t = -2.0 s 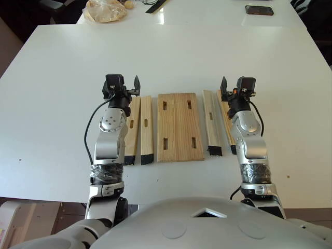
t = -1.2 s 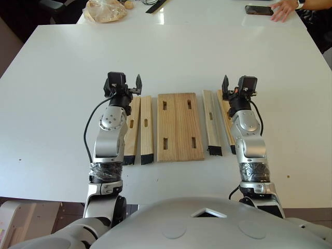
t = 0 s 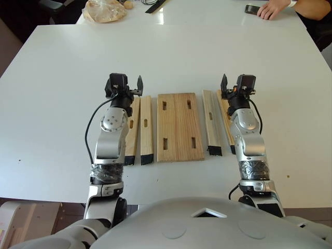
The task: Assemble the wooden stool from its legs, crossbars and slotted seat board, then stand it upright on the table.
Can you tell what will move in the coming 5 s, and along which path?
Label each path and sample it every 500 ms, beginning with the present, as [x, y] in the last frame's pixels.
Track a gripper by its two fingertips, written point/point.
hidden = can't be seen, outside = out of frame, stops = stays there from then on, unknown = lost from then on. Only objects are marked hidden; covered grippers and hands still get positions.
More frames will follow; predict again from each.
short wooden crossbar with black ends: hidden [117, 127] [117, 127] [114, 126] [152, 86] [190, 45] [208, 65] [209, 79] [206, 92] [220, 78] [242, 94]
left gripper: [110, 77]/[140, 75] [92, 118]/[125, 121] [96, 130]/[123, 134] [106, 131]/[117, 132] [137, 97]/[148, 103] [169, 62]/[180, 73] [184, 80]/[192, 94] [187, 90]/[193, 105] [187, 98]/[191, 112] [172, 108]/[179, 122] [165, 106]/[175, 116]
right gripper: [224, 74]/[252, 76] [235, 90]/[260, 95] [238, 89]/[263, 95] [234, 86]/[259, 92] [222, 80]/[239, 73] [211, 73]/[218, 55] [208, 78]/[203, 52] [203, 84]/[199, 67] [200, 98]/[198, 84] [214, 82]/[216, 70] [238, 98]/[239, 88]

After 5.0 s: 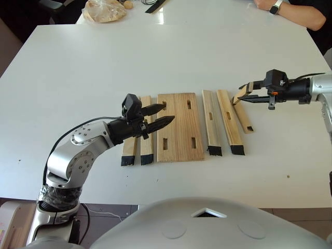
short wooden crossbar with black ends: [242, 94] [238, 106] [237, 107] [237, 109] [237, 114] [236, 113] [236, 112] [236, 111] [234, 107] [233, 103] [233, 103]
yellow wooden leg with black tip: [230, 122] [230, 122] [230, 123] [230, 125] [230, 130] [230, 128] [230, 128] [230, 126] [229, 122] [229, 118] [228, 117]
left gripper: [165, 106]/[175, 116] [170, 108]/[178, 119] [172, 111]/[181, 123] [174, 115]/[183, 127] [176, 118]/[184, 130] [175, 120]/[183, 132] [176, 118]/[183, 131] [175, 120]/[183, 131] [174, 120]/[183, 132] [173, 121]/[182, 132] [169, 123]/[178, 133]
right gripper: [238, 98]/[239, 88] [233, 110]/[233, 101] [233, 111]/[233, 102] [232, 112]/[232, 103] [228, 128]/[228, 117] [235, 81]/[237, 65] [220, 77]/[225, 62] [216, 107]/[220, 93] [226, 129]/[228, 116] [235, 151]/[237, 138] [230, 137]/[240, 126]

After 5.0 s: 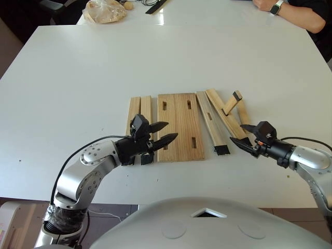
short wooden crossbar with black ends: [233, 103] [233, 103] [232, 102] [221, 111] [208, 115] [177, 37] [161, 5] hidden hidden hidden hidden
yellow wooden leg with black tip: [228, 117] [228, 117] [225, 118] [231, 109] [233, 102] [205, 37] [189, 13] [182, 11] [176, 10] [170, 16] [164, 27]
left gripper: [169, 123]/[178, 133] [169, 122]/[178, 133] [170, 122]/[179, 133] [175, 86]/[184, 94] [176, 66]/[187, 73] [201, 55]/[214, 56] [195, 16]/[205, 11] [188, 11]/[197, 6] [182, 7]/[189, 2] [176, 12]/[183, 6] [172, 22]/[178, 17]
right gripper: [230, 137]/[240, 126] [228, 134]/[242, 124] [228, 134]/[241, 127] [225, 109]/[234, 98] [221, 89]/[227, 77] [208, 23]/[219, 17] [200, 1]/[210, 1] [194, 8]/[204, 8] [188, 14]/[198, 14] [190, 28]/[201, 26] [199, 45]/[210, 41]

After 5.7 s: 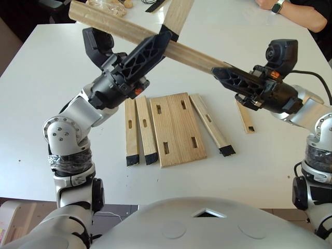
short wooden crossbar with black ends: [180, 8] [183, 14] [175, 45] [187, 128] [181, 125] [181, 134] [184, 136] [187, 134] [183, 132] stops
yellow wooden leg with black tip: [155, 43] [154, 50] [145, 70] [146, 130] [142, 127] [143, 134] [147, 133] [150, 130] [147, 129] stops
slotted wooden seat board: [177, 130] [177, 130] [177, 130] [177, 130] [177, 130] [176, 131] [179, 129] [183, 125] stops
left gripper: [165, 37]/[171, 32] [163, 45]/[170, 42] [156, 66]/[163, 70] [161, 127]/[164, 145] [156, 123]/[159, 139] [157, 129]/[159, 147] [161, 129]/[162, 146] [165, 126]/[165, 143] [138, 122]/[144, 142] [126, 124]/[140, 141] [116, 134]/[134, 145]
right gripper: [212, 70]/[223, 62] [214, 77]/[211, 67] [255, 31]/[263, 28] [268, 40]/[272, 36] [264, 46]/[267, 43] [259, 48]/[262, 46] [253, 51]/[256, 48] [246, 53]/[249, 51] [249, 60]/[252, 58] [254, 68]/[257, 66] [255, 70]/[257, 68]

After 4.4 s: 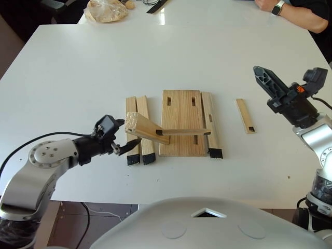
wooden leg with black tip: [132, 131] [128, 130] [117, 128] [118, 126] [152, 77] [195, 16] [207, 29] [220, 41] [231, 33] [220, 6] [200, 3]
left gripper: [128, 121]/[141, 139] [119, 135]/[137, 147] [106, 130]/[122, 139] [106, 131]/[119, 138] [132, 87]/[147, 101] [165, 33]/[182, 55] [169, 46]/[180, 67] [173, 59]/[179, 79] [161, 52]/[171, 72] [141, 26]/[162, 43] [145, 24]/[166, 35]
right gripper: [253, 68]/[256, 66] [255, 70]/[258, 67] [252, 73]/[255, 70] [253, 71]/[256, 69] [251, 51]/[244, 39] [248, 27]/[230, 2] [236, 38]/[222, 15] [224, 50]/[215, 28] [226, 34]/[224, 21] [231, 0]/[236, 0] [217, 0]/[225, 0]

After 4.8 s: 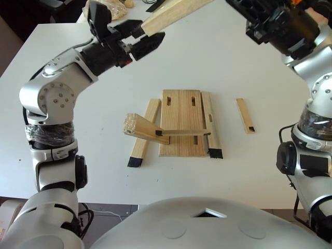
short wooden crossbar with black ends: [183, 132] [183, 132] [183, 132] [183, 132] [183, 132] [181, 133] [184, 133] [189, 140] [188, 139] [188, 133] [187, 130]
yellow wooden leg with black tip: [147, 129] [147, 129] [147, 129] [147, 129] [146, 129] [144, 129] [147, 131] [152, 139] [152, 138] [152, 133] [152, 130]
wooden leg with black tip: [197, 1] [205, 6] [219, 6] [232, 78] [236, 123] [228, 124] [231, 123] [231, 129] [229, 129] [226, 126] [223, 122]
left gripper: [143, 21]/[165, 33] [147, 29]/[168, 38] [131, 40]/[154, 58] [132, 80]/[145, 106] [134, 110]/[143, 139] [139, 119]/[149, 148] [143, 120]/[152, 148] [150, 123]/[158, 149] [159, 125]/[165, 155] [159, 119]/[168, 147] [160, 115]/[169, 142]
right gripper: [217, 0]/[224, 0] [218, 0]/[226, 0] [224, 0]/[231, 0] [229, 83]/[231, 71] [227, 134]/[226, 115] [219, 135]/[218, 116] [222, 134]/[221, 116] [223, 141]/[220, 123] [222, 141]/[218, 122] [219, 137]/[215, 119] [217, 134]/[213, 116]

